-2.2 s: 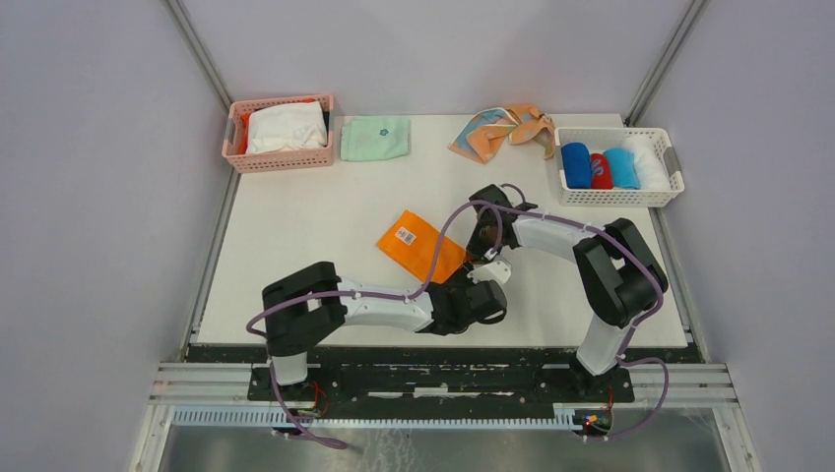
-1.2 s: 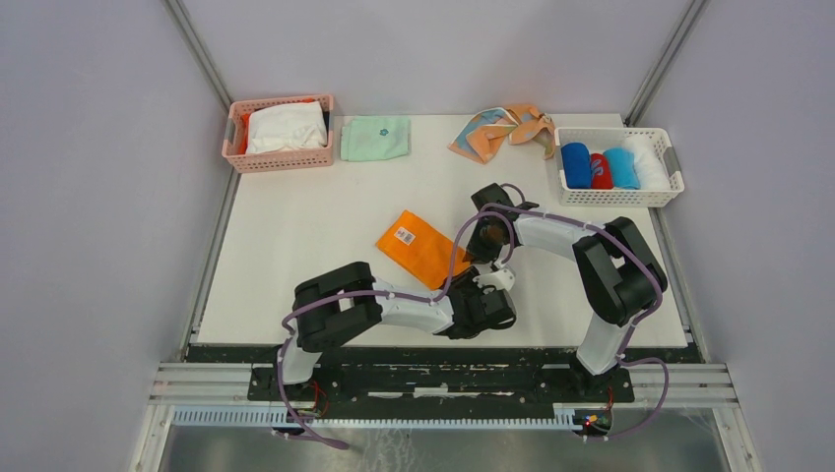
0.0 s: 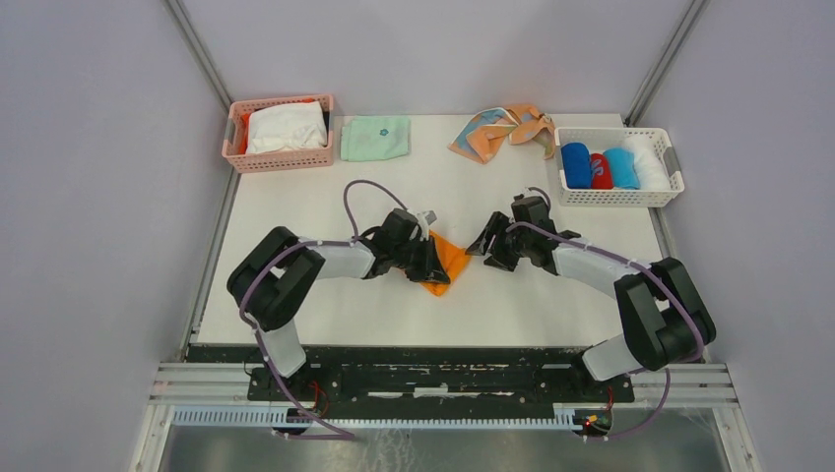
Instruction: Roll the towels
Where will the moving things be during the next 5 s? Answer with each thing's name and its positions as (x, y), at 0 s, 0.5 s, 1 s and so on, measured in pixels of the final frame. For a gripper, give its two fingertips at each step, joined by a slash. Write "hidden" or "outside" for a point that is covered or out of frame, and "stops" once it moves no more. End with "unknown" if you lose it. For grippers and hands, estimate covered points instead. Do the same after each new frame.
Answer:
orange towel: (429, 258) (420, 263) (419, 263) (424, 259) (423, 256) (425, 261) (423, 263) (422, 261) (422, 260) (417, 265) (409, 272)
robot's left gripper: (448, 282)/(449, 282) (436, 287)/(436, 286) (437, 285)/(437, 284) (433, 284)/(445, 279) (449, 282)/(467, 292) (453, 275)/(467, 288) (455, 278)/(460, 283) (452, 276)/(454, 279) (447, 272)/(450, 274) (434, 271)/(436, 271) (430, 277)/(432, 276)
robot's right gripper: (467, 251)/(484, 260) (454, 249)/(468, 259) (443, 257)/(450, 262) (459, 259)/(460, 260) (465, 264)/(466, 265) (464, 266)/(465, 267) (463, 267)/(464, 268) (460, 264)/(461, 265) (463, 235)/(481, 245) (451, 248)/(469, 258) (428, 253)/(440, 260)

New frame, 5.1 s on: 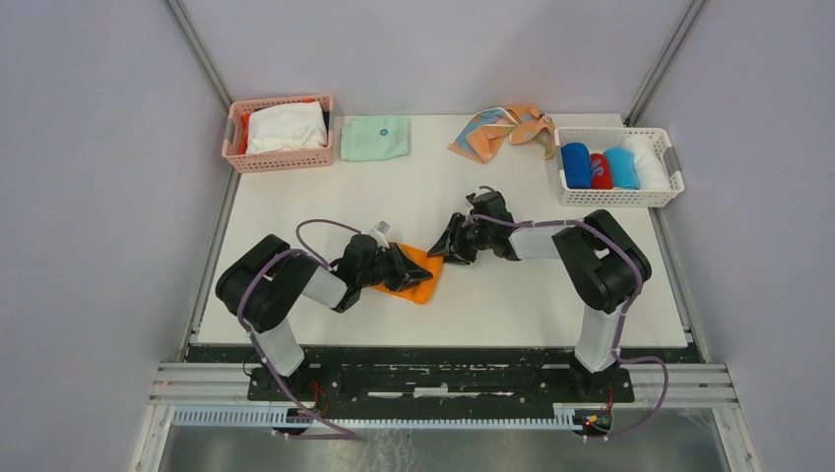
orange towel: (408, 272) (418, 268) (432, 268) (431, 267) (432, 268) (426, 265) (421, 264) (417, 267) (421, 266) (425, 265) (428, 266)
robot's left gripper: (430, 277)/(432, 276) (417, 279)/(426, 274) (435, 276)/(455, 281) (452, 282)/(469, 293) (456, 285)/(461, 289) (446, 282)/(448, 283) (435, 275)/(436, 275) (429, 278)/(430, 277) (422, 279)/(429, 272) (435, 276)/(455, 280) (444, 280)/(460, 294)
robot's right gripper: (430, 254)/(438, 259) (443, 258)/(446, 259) (462, 259)/(465, 260) (467, 262)/(470, 263) (467, 263)/(470, 263) (457, 254)/(471, 258) (449, 243)/(466, 253) (434, 250)/(448, 258) (440, 253)/(444, 255) (455, 257)/(459, 259) (455, 259)/(460, 260)

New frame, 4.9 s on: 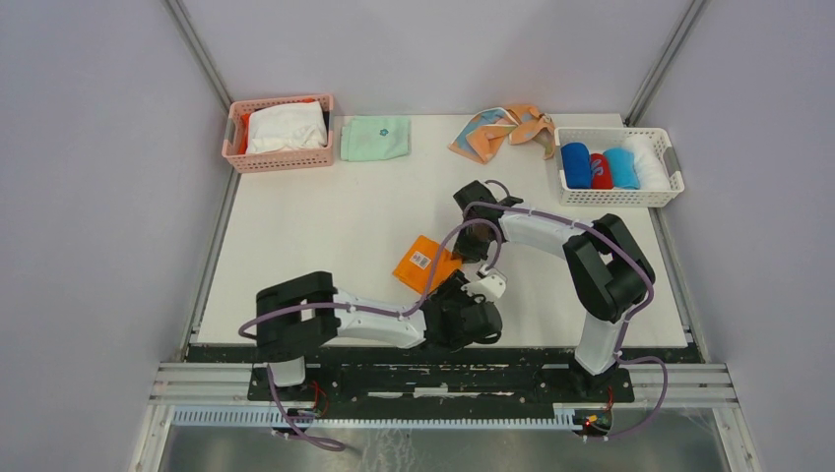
robot's left gripper: (444, 281)/(461, 295) (440, 275)/(451, 286) (438, 280)/(441, 282) (436, 271)/(440, 273) (435, 269)/(437, 268) (429, 275)/(439, 272) (426, 279)/(448, 285) (442, 279)/(461, 290) (433, 276)/(447, 285) (433, 279)/(436, 281) (421, 270)/(426, 271)
robot's right gripper: (456, 258)/(460, 260) (455, 259)/(460, 261) (456, 258)/(465, 262) (459, 246)/(477, 258) (440, 245)/(456, 258) (439, 250)/(448, 254) (448, 255)/(456, 257) (451, 256)/(458, 258) (450, 256)/(458, 258) (447, 256)/(455, 258) (445, 234)/(465, 244)

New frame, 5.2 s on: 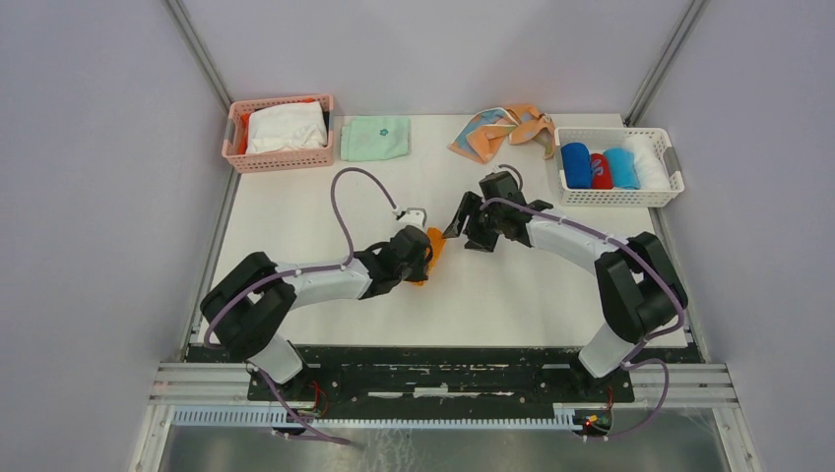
orange towel: (425, 256) (426, 253) (428, 253) (425, 261) (423, 266) (425, 268) (428, 269) (428, 271) (427, 274) (480, 252) (585, 161)
robot's left gripper: (422, 267)/(426, 268) (428, 264)/(432, 263) (432, 263)/(435, 262) (412, 278)/(425, 272) (409, 282)/(423, 275) (418, 281)/(423, 278) (421, 282)/(424, 280) (422, 283)/(425, 280) (410, 286)/(420, 279) (361, 232)/(383, 224) (295, 200)/(329, 194)
robot's right gripper: (444, 235)/(464, 245) (424, 248)/(442, 257) (423, 251)/(438, 256) (419, 261)/(432, 262) (418, 263)/(433, 262) (414, 266)/(432, 263) (412, 267)/(433, 263) (413, 265)/(434, 261) (418, 266)/(429, 262) (468, 246)/(478, 241) (573, 139)/(585, 136)

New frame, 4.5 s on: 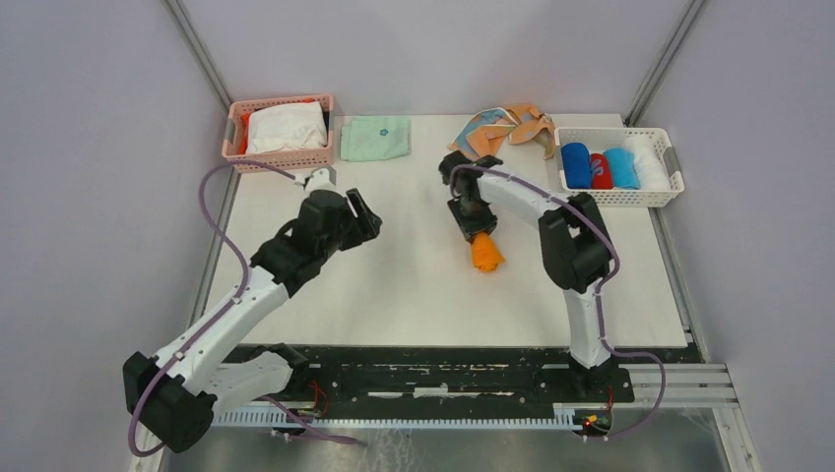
orange towel: (485, 250) (595, 152) (622, 161) (637, 167) stops
multicoloured patterned towel: (504, 132) (504, 132) (504, 132) (504, 132) (504, 132) (504, 132) (504, 132) (502, 134) (493, 140) (477, 155) (424, 219)
robot's left gripper: (357, 228)/(380, 221) (294, 202)/(328, 195) (305, 214)/(336, 209) (310, 217)/(340, 214) (311, 217)/(342, 215) (313, 217)/(345, 215) (313, 216)/(345, 213) (310, 214)/(343, 211) (312, 213)/(345, 211) (310, 212)/(343, 209) (311, 224)/(343, 217)
robot's right gripper: (473, 242)/(484, 238) (577, 138)/(589, 134) (622, 151)/(634, 147) (626, 167)/(637, 163) (626, 169)/(642, 165) (624, 159)/(654, 153) (584, 133)/(617, 129) (486, 146)/(507, 136) (482, 149)/(491, 143) (432, 185)/(435, 183) (380, 274)/(392, 267)

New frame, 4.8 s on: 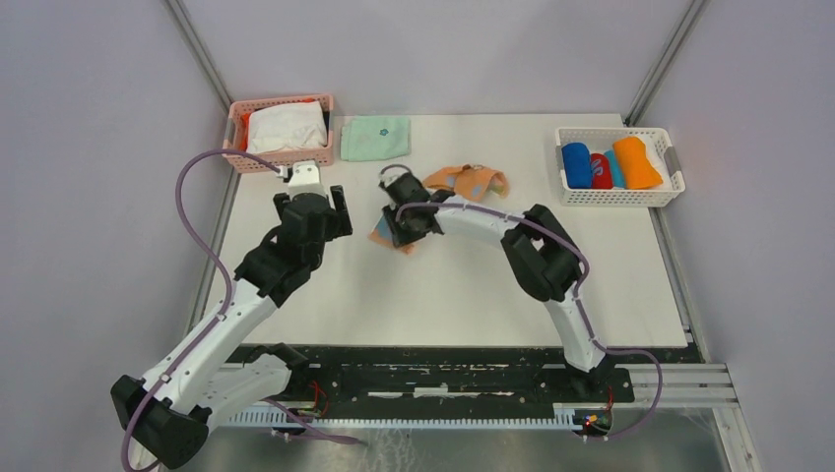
multicoloured patterned towel: (436, 203) (397, 254) (394, 254) (415, 247) (433, 256) (437, 259) (437, 259) (439, 258) (454, 253) (462, 252) (462, 252)
robot's left gripper: (308, 213)/(342, 208) (329, 249)/(358, 243) (353, 269)/(380, 266) (372, 280)/(381, 280) (379, 298)/(390, 299) (371, 286)/(396, 287) (346, 300)/(372, 296) (345, 307)/(370, 305) (353, 276)/(378, 276) (356, 285)/(375, 284) (364, 290)/(374, 289)
robot's right gripper: (395, 243)/(404, 239) (422, 237)/(440, 233) (424, 252)/(440, 252) (449, 218)/(449, 218) (499, 147)/(513, 155) (500, 216)/(519, 220) (492, 211)/(511, 216) (483, 218)/(500, 224) (514, 215)/(531, 223) stops

